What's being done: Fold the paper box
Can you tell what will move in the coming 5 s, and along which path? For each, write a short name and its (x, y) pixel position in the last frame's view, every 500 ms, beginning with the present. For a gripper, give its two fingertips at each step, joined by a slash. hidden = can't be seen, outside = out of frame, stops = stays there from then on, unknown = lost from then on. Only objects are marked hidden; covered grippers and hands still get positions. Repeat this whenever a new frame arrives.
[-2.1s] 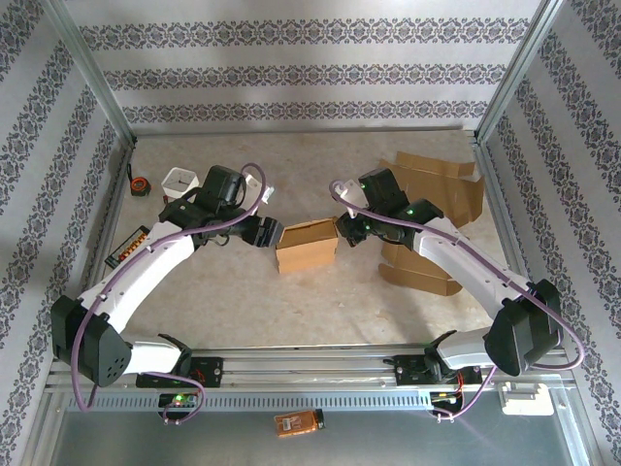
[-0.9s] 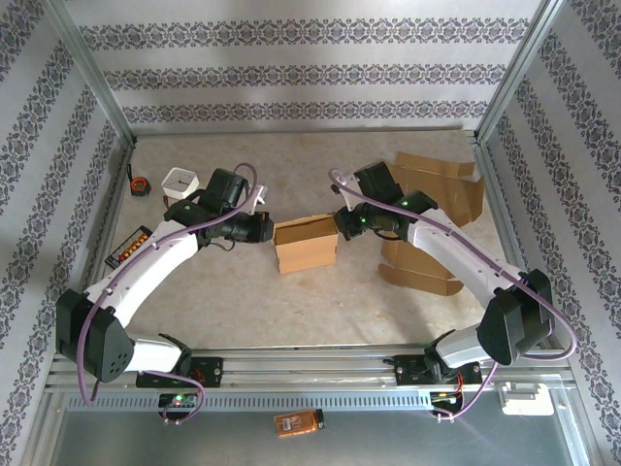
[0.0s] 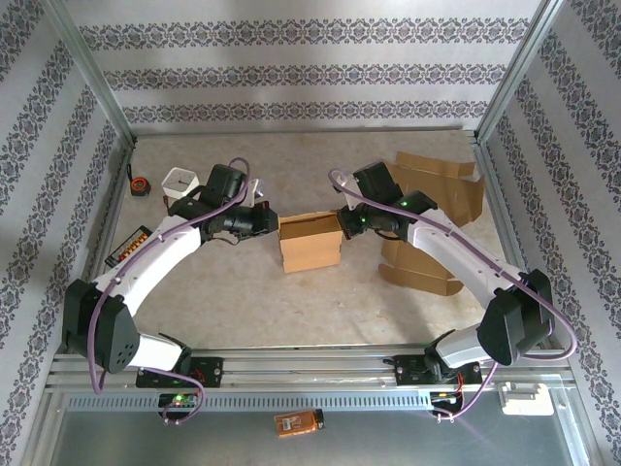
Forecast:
robot's left gripper: (279, 227)/(280, 227) (282, 225)/(282, 225) (280, 225)/(280, 225) (281, 226)/(281, 226) (281, 228)/(282, 228) (283, 229)/(283, 229) (283, 229)/(283, 229) (283, 229)/(283, 229) (283, 230)/(286, 231) (282, 234)/(290, 235) (278, 241)/(291, 243)
robot's right gripper: (340, 220)/(341, 220) (342, 220)/(342, 219) (341, 220)/(342, 219) (341, 223)/(342, 223) (342, 223)/(342, 223) (344, 225)/(345, 225) (343, 225)/(344, 225) (344, 231)/(345, 230) (342, 233)/(343, 233) (339, 234)/(348, 233) (338, 217)/(353, 216)

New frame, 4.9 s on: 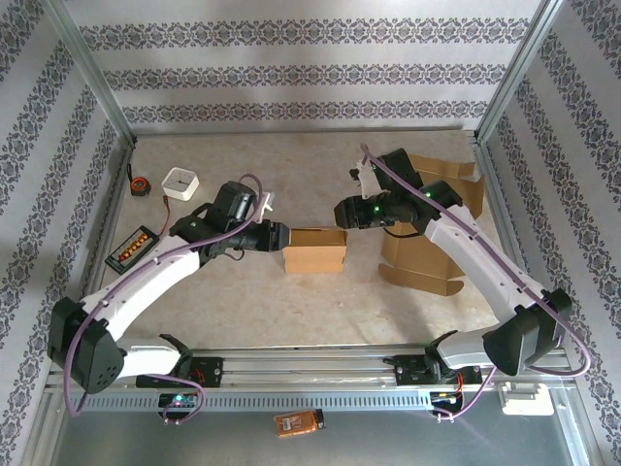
robot's left gripper: (276, 236)/(289, 238) (277, 242)/(289, 244) (278, 239)/(285, 240) (281, 236)/(291, 238) (284, 238)/(288, 239) (280, 235)/(281, 235) (288, 239)/(288, 239) (292, 238)/(292, 238) (288, 245)/(288, 245) (290, 241)/(291, 241) (291, 240)/(291, 240)
robot's right gripper: (338, 218)/(352, 216) (336, 220)/(351, 219) (336, 220)/(351, 219) (336, 221)/(351, 219) (336, 221)/(351, 219) (336, 221)/(351, 219) (336, 222)/(351, 220) (337, 221)/(351, 219) (340, 222)/(355, 219) (342, 261)/(366, 253) (349, 241)/(355, 239)

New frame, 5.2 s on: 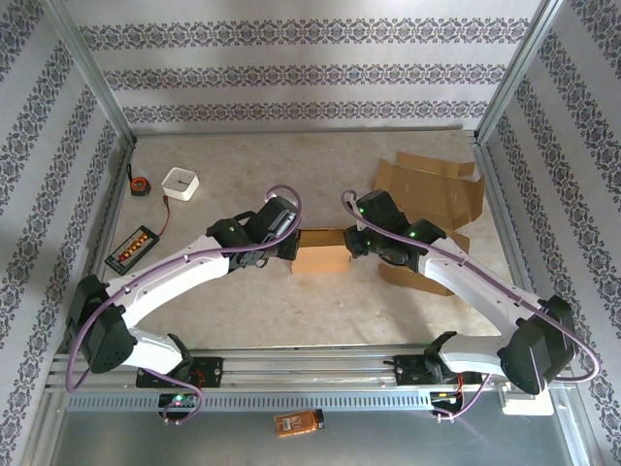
robot's left gripper: (289, 241)/(289, 241) (292, 239)/(292, 239) (298, 238)/(298, 238) (295, 237)/(296, 237) (293, 238)/(293, 238) (288, 237)/(288, 237) (284, 237)/(286, 238) (273, 239)/(284, 241) (276, 244)/(287, 246) (283, 243)/(283, 243) (278, 242)/(278, 242)

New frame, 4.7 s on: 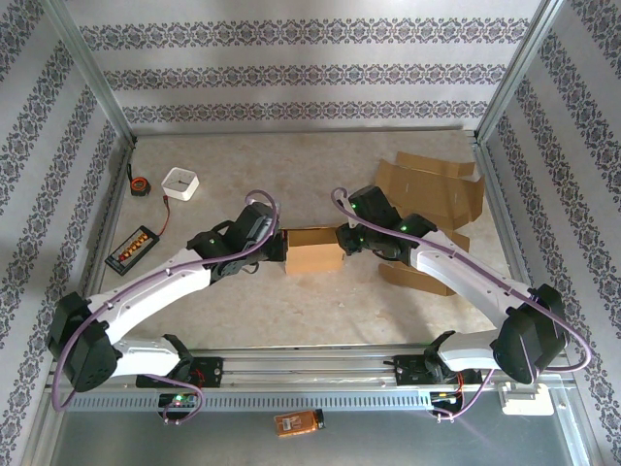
robot's left gripper: (284, 242)/(284, 242) (275, 242)/(275, 242) (268, 244)/(268, 244) (272, 238)/(272, 238) (274, 235)/(274, 235) (281, 231)/(281, 231) (270, 236)/(270, 236) stops

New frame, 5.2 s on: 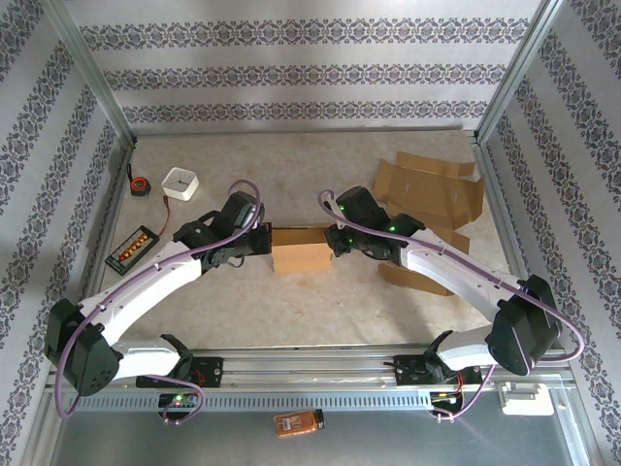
robot's left gripper: (267, 239)/(267, 239) (273, 238)/(273, 238) (270, 239)/(270, 239) (276, 239)/(276, 239) (273, 237)/(283, 236) (265, 226)/(279, 223) (262, 229)/(275, 220) (274, 230)/(280, 226) (272, 235)/(279, 230) (264, 231)/(274, 224) (267, 237)/(275, 231)
robot's right gripper: (331, 236)/(334, 235) (332, 236)/(335, 234) (332, 236)/(336, 234) (334, 235)/(338, 233) (332, 237)/(340, 234) (332, 236)/(349, 229) (335, 217)/(348, 218) (330, 229)/(337, 229) (329, 234)/(338, 234) (333, 226)/(342, 226) (333, 233)/(343, 232)

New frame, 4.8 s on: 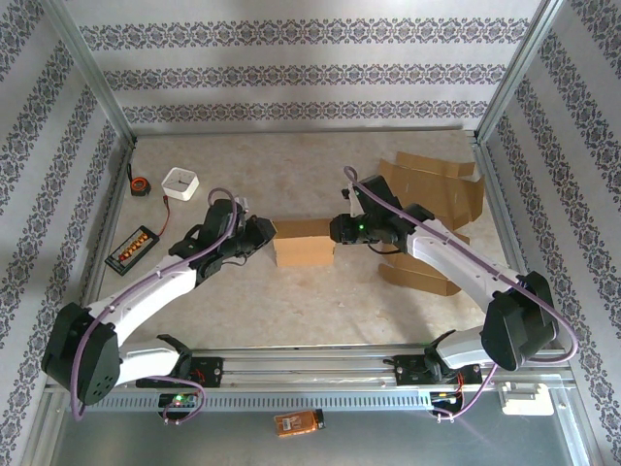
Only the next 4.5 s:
brown cardboard box: (304, 243) (306, 248) (307, 270) (309, 289) (291, 245) (273, 201) (259, 165) stops
robot's left gripper: (272, 234)/(275, 232) (263, 239)/(277, 229) (268, 274)/(282, 267) (274, 304)/(295, 295) (269, 257)/(282, 251) (233, 179)/(244, 170) (232, 173)/(251, 161) (213, 154)/(233, 140) (296, 225)/(321, 227) (291, 245)/(317, 249)
robot's right gripper: (333, 233)/(341, 233) (329, 227)/(343, 227) (344, 275)/(363, 271) (333, 304)/(355, 307) (304, 258)/(319, 261) (267, 170)/(281, 173) (261, 162)/(288, 167) (358, 132)/(390, 138) (453, 187)/(481, 207) (464, 184)/(493, 198)

